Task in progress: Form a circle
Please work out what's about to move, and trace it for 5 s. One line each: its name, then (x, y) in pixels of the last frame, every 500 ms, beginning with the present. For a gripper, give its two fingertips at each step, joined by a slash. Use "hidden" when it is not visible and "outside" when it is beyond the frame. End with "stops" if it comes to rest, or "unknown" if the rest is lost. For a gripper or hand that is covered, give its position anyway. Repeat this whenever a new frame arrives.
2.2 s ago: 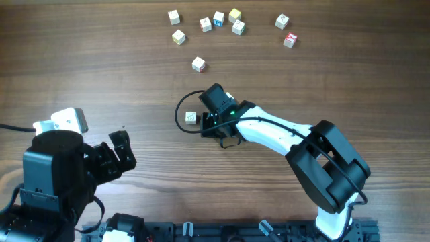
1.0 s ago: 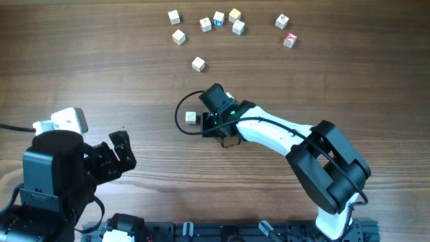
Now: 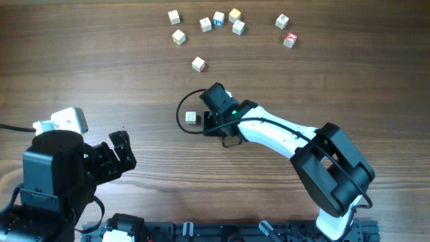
robot's right gripper: (211, 127)/(212, 127) (213, 127)/(213, 127) (213, 126)/(213, 126) (212, 125)/(213, 125) (212, 125)/(213, 125) (188, 115)/(189, 114) (179, 114)/(198, 109) (177, 115)/(197, 109) (195, 100)/(196, 100) (213, 91)/(213, 91) (216, 93)/(216, 93)

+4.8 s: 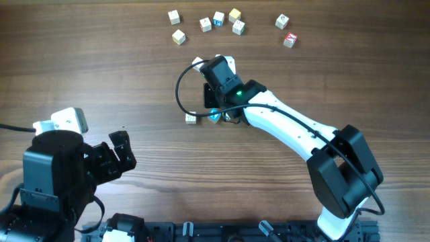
robot's right gripper: (215, 92)/(215, 92) (217, 101)/(218, 101) (217, 105)/(218, 105) (217, 105)/(218, 105) (217, 104)/(217, 104) (216, 105)/(216, 105) (215, 106)/(215, 106) (214, 104)/(215, 104) (202, 98)/(206, 97) (202, 93)/(220, 85) (185, 98)/(197, 89)

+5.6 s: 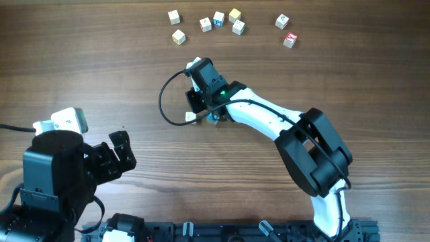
robot's right gripper: (194, 95)/(195, 95) (197, 96)/(197, 96) (200, 96)/(200, 96) (201, 96)/(202, 96) (202, 96)/(202, 96) (203, 97)/(203, 97) (202, 97)/(202, 97) (203, 102)/(203, 102) stops

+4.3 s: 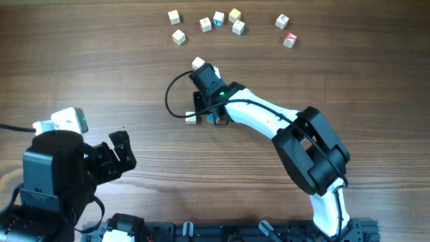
robot's right gripper: (205, 101)/(205, 101) (204, 103)/(204, 103) (204, 103)/(205, 103) (206, 104)/(206, 104) (206, 104)/(207, 104) (201, 105)/(201, 105) (200, 111)/(200, 111) (208, 118)/(211, 118) (203, 117)/(219, 121) (204, 116)/(218, 120) (207, 118)/(218, 122)

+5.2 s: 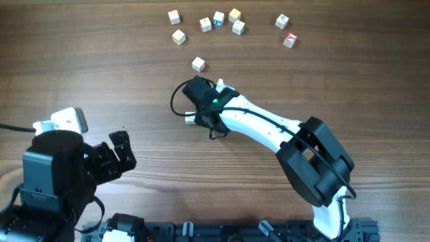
robot's right gripper: (208, 119)/(218, 122) (208, 119)/(218, 122) (209, 119)/(218, 122) (209, 119)/(218, 121) (208, 118)/(220, 121) (204, 123)/(222, 128) (170, 128)/(201, 129) (179, 126)/(180, 126) (190, 125)/(190, 125) (182, 122)/(182, 122) (181, 92)/(182, 92)

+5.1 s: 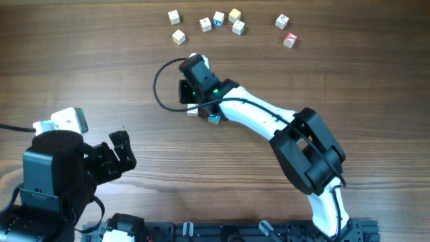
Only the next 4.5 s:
robot's right gripper: (186, 89)/(186, 89) (191, 96)/(191, 96) (194, 104)/(194, 104) (183, 103)/(183, 103) (187, 123)/(187, 123) (192, 118)/(192, 118) (169, 110)/(169, 110) (181, 103)/(181, 103) (186, 109)/(186, 109) (189, 105)/(189, 105)

